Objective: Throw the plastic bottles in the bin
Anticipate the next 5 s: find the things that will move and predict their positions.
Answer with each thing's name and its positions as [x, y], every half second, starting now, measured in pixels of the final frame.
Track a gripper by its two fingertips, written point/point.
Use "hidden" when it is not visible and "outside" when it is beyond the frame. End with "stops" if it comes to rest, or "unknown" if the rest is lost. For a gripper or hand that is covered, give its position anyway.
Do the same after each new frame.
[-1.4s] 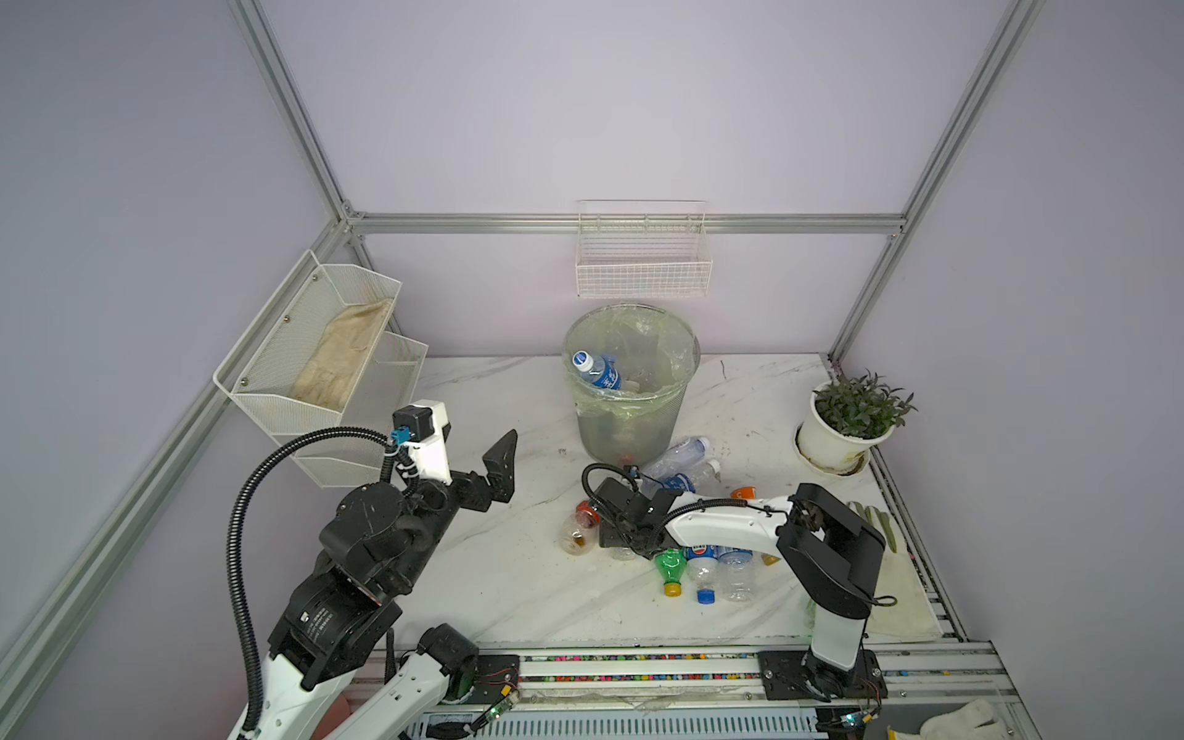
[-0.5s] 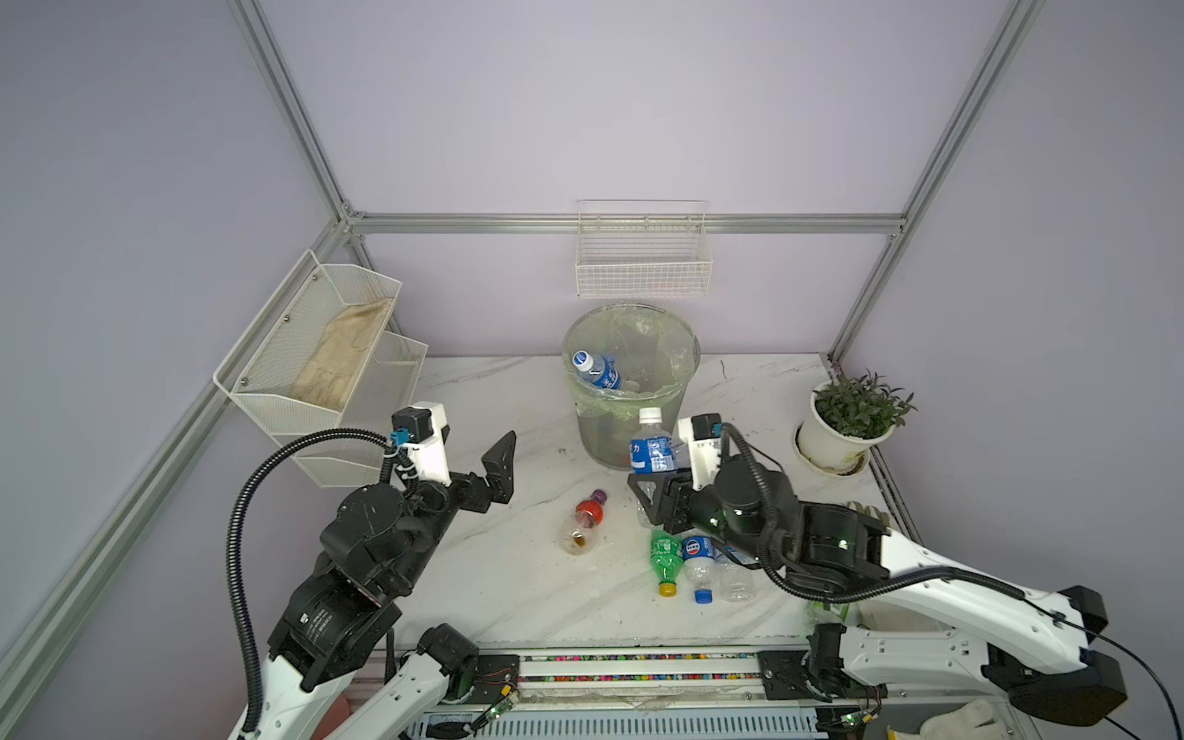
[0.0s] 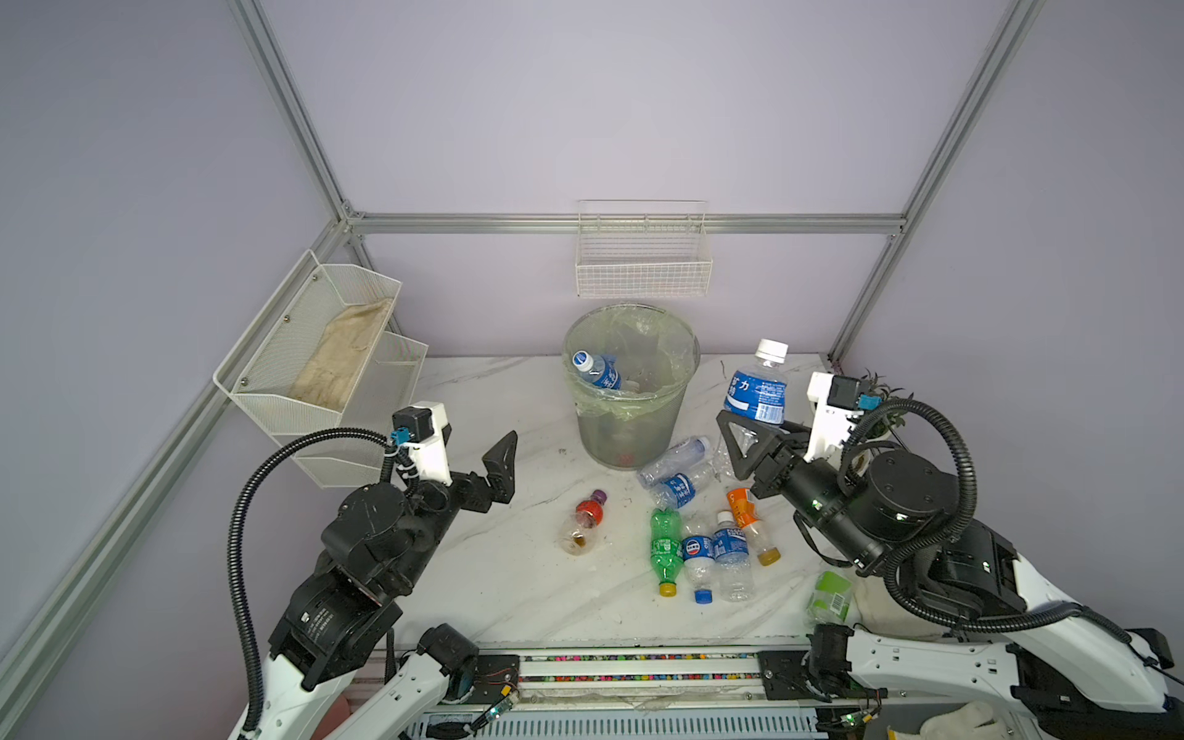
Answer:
blue-label water bottle with white cap: [755, 405] [709, 391] [662, 377] [635, 368] stops
robot's left gripper: [454, 425]/[516, 433] [463, 425]/[524, 436] [459, 432]/[520, 443] [477, 436]/[535, 448] [515, 473]/[566, 481] [544, 500]/[590, 507] [557, 514]/[601, 521] [563, 522]/[607, 529] [575, 524]/[599, 528] [573, 525]/[596, 530] [569, 526]/[590, 531]
robot's right gripper: [715, 415]/[739, 414] [624, 330]/[672, 331] [644, 343]/[697, 341] [662, 379]/[714, 379] [682, 393]/[733, 396] [681, 407]/[732, 411] [686, 417]/[735, 421] [692, 426]/[741, 431] [698, 428]/[747, 434] stops

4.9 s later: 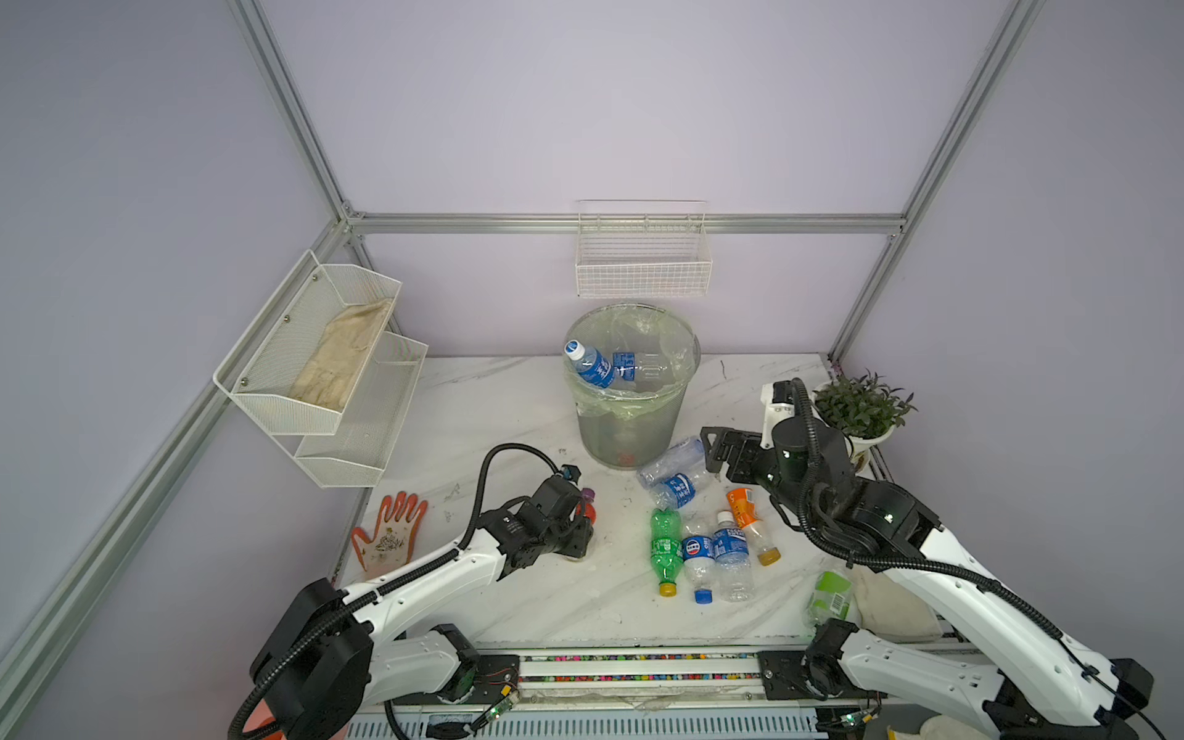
red-label bottle with purple cap: [579, 524] [576, 510] [574, 497] [573, 473] [580, 405] [599, 357] hidden hidden [653, 383] stops
robot's left gripper: [569, 527]/[591, 532] [567, 524]/[587, 528] [566, 509]/[586, 513] [555, 492]/[574, 498] [551, 420]/[571, 431] [611, 338]/[634, 348] [627, 315]/[685, 336] [591, 320]/[651, 344] [575, 357]/[632, 381] [564, 384]/[619, 406] [539, 411]/[594, 429]
robot's right gripper: [703, 431]/[751, 438] [704, 434]/[752, 441] [705, 435]/[754, 442] [711, 435]/[759, 443] [718, 438]/[765, 447] [728, 441]/[775, 451] [751, 446]/[798, 457] [736, 451]/[785, 462] [712, 472]/[762, 483] [725, 488]/[774, 503] [728, 490]/[775, 506]

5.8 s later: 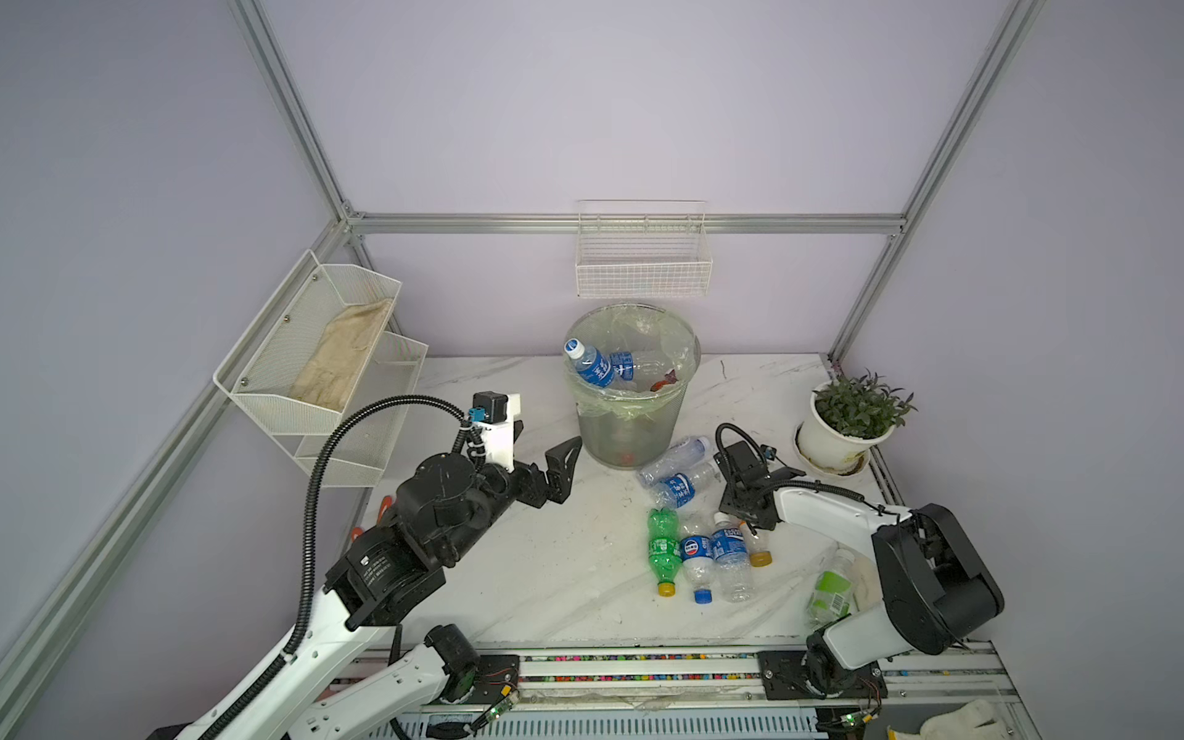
orange-label bottle: [751, 524] [749, 520] [755, 512] [755, 485] [770, 453] [790, 408] [769, 372] [721, 369] [673, 366] [645, 364] [648, 364]
robot's left gripper: [524, 424]/[580, 440] [521, 426]/[577, 441] [517, 429]/[572, 443] [516, 430]/[572, 445] [514, 437]/[569, 450] [503, 448]/[557, 462] [487, 460]/[537, 483] [487, 464]/[538, 487] [490, 463]/[542, 487] [505, 463]/[555, 487] [530, 470]/[579, 493]
robot's right gripper: [734, 500]/[763, 511] [743, 499]/[765, 508] [749, 490]/[768, 499] [752, 462]/[771, 470] [759, 433]/[770, 432] [790, 414]/[796, 406] [755, 328]/[765, 324] [657, 308]/[679, 312] [676, 312]/[713, 317] [686, 330]/[724, 336] [708, 343]/[749, 353]

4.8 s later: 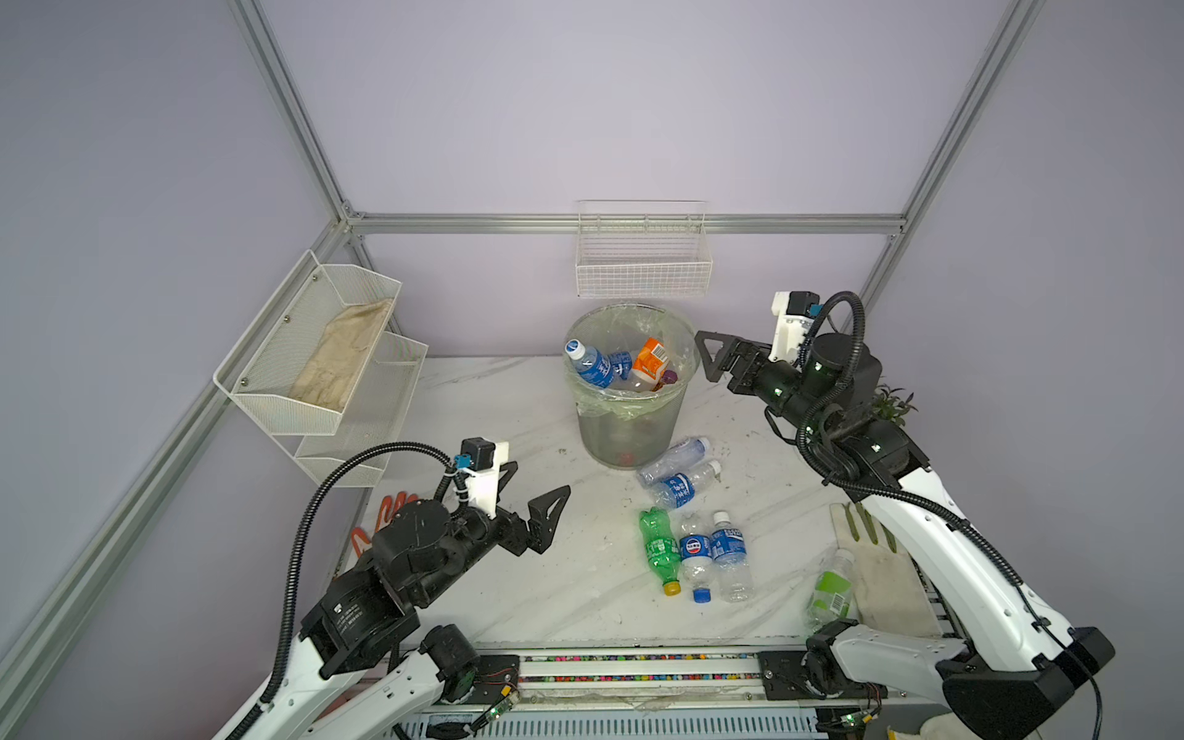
green bottle with yellow cap: [660, 549] [660, 549] [660, 549] [660, 549] [661, 549] [662, 548] [660, 539] [656, 520] [650, 492] [615, 442] [541, 390]
robot's left gripper: [521, 465]/[570, 489] [546, 484]/[592, 503] [590, 510]/[634, 530] [613, 537]/[659, 553] [630, 541]/[675, 554] [642, 539]/[679, 550] [651, 540]/[674, 547] [639, 532]/[662, 539] [637, 498]/[661, 506] [610, 442]/[635, 461] [531, 400]/[562, 419]
robot's right gripper: [698, 335]/[737, 343] [720, 361]/[761, 373] [720, 393]/[762, 407] [726, 407]/[768, 422] [725, 418]/[767, 432] [728, 421]/[771, 435] [729, 428]/[772, 443] [730, 432]/[773, 446] [732, 435]/[774, 450] stops

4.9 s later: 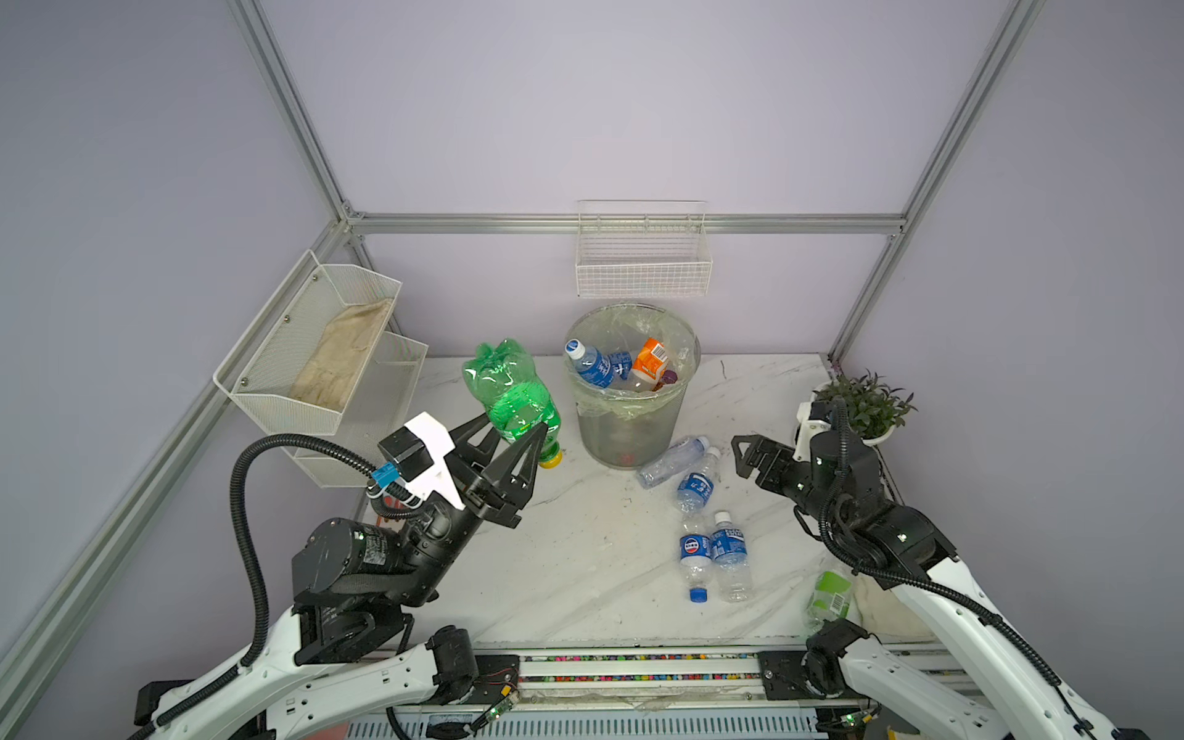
green bottle with yellow cap: [514, 398] [632, 349] [639, 275] [623, 349] stops
blue-label water bottle with white cap: [731, 557] [731, 557] [731, 557] [731, 557] [731, 557] [731, 557] [731, 557] [731, 557] [728, 557] [726, 551] [722, 529]
robot's left gripper: [520, 403]/[550, 423] [620, 351]/[653, 371] [623, 277]/[652, 289] [624, 278]/[683, 307] [570, 282]/[639, 311] [545, 341]/[609, 365] [537, 386]/[597, 404] [522, 404]/[581, 418] [512, 417]/[571, 428] [503, 433]/[561, 442] [501, 447]/[558, 455]
robot's right gripper: [734, 440]/[776, 456] [733, 440]/[774, 457] [736, 442]/[776, 459] [742, 446]/[783, 462] [733, 460]/[775, 476] [720, 492]/[760, 508] [728, 522]/[762, 540] [717, 541]/[753, 557] [715, 544]/[750, 560] [713, 538]/[740, 550] [710, 521]/[735, 530]

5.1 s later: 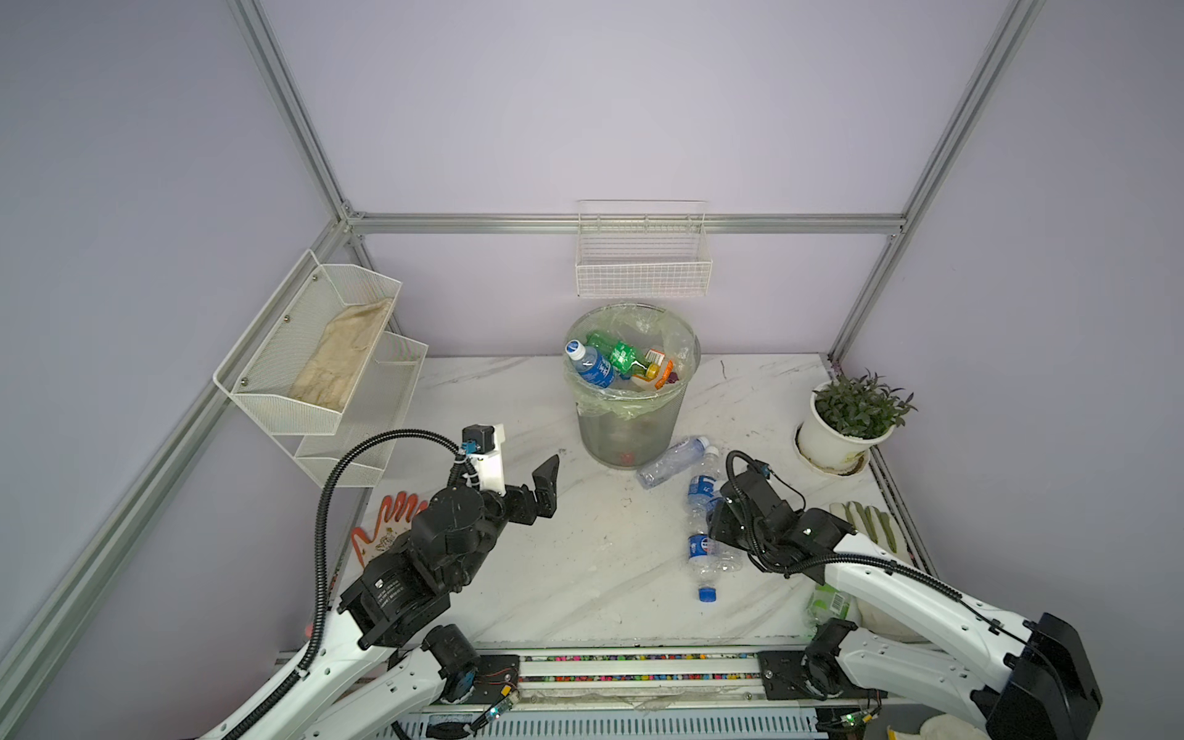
blue-label bottle with blue cap: [705, 553] [722, 555] [742, 557] [796, 561] stops
blue-label water bottle with white cap: [722, 524] [716, 507] [718, 505] [718, 503] [716, 499] [712, 464] [683, 387] [653, 310] [635, 330] [623, 327] [622, 327]
robot's left gripper: [500, 450]/[556, 458] [491, 459]/[547, 465] [485, 463]/[541, 468] [484, 465]/[540, 469] [484, 465]/[540, 469] [480, 467]/[537, 471] [469, 474]/[526, 478] [463, 479]/[520, 482] [456, 485]/[514, 488] [471, 483]/[529, 487] [491, 479]/[546, 486]
robot's right gripper: [709, 517]/[733, 526] [706, 504]/[729, 512] [705, 504]/[727, 511] [706, 500]/[728, 507] [705, 498]/[726, 504] [699, 453]/[720, 459] [708, 366]/[730, 371] [642, 280]/[666, 285] [625, 323]/[677, 328] [669, 322]/[722, 331] [703, 373]/[755, 386]

